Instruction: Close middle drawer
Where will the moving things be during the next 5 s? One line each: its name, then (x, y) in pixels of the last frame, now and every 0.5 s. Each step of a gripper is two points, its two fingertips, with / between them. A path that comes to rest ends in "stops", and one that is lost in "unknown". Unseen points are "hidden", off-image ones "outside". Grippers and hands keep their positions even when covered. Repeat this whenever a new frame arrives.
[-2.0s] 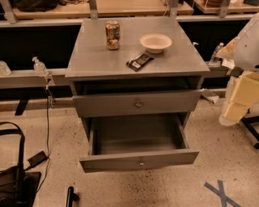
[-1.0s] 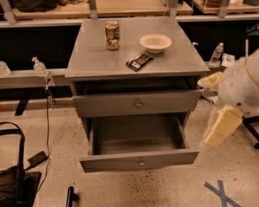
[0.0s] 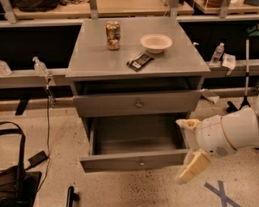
robot gripper: (176, 122)/(178, 182) (164, 139)/(162, 192) (155, 158)/(152, 205) (159, 158)/(156, 205) (166, 159)/(164, 205) (169, 159)/(168, 204) (167, 162)/(166, 201) (166, 164)/(165, 191) (164, 162)/(164, 178) (162, 160)/(162, 166) (161, 155)/(161, 157)

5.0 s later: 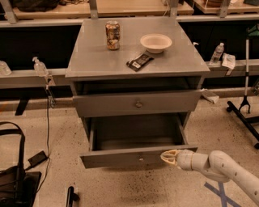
gray drawer with round knob: (138, 139) (138, 135) (138, 134) (137, 130) (136, 127) (136, 125) (136, 123) (136, 123) (136, 123) (136, 122) (136, 120)
robot gripper: (161, 155)/(161, 157) (160, 149)/(160, 151) (158, 148)/(158, 150) (156, 143)/(156, 145) (155, 138)/(155, 140) (153, 137)/(153, 139) (147, 135)/(148, 136) (148, 135)/(148, 137) (146, 138)/(146, 140) (143, 135)/(143, 137) (144, 133)/(144, 135)

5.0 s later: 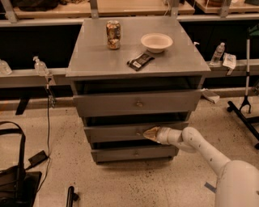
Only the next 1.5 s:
robot gripper: (144, 133)/(144, 135) (146, 134)/(146, 136) (151, 138)/(151, 140) (158, 144)/(158, 146)

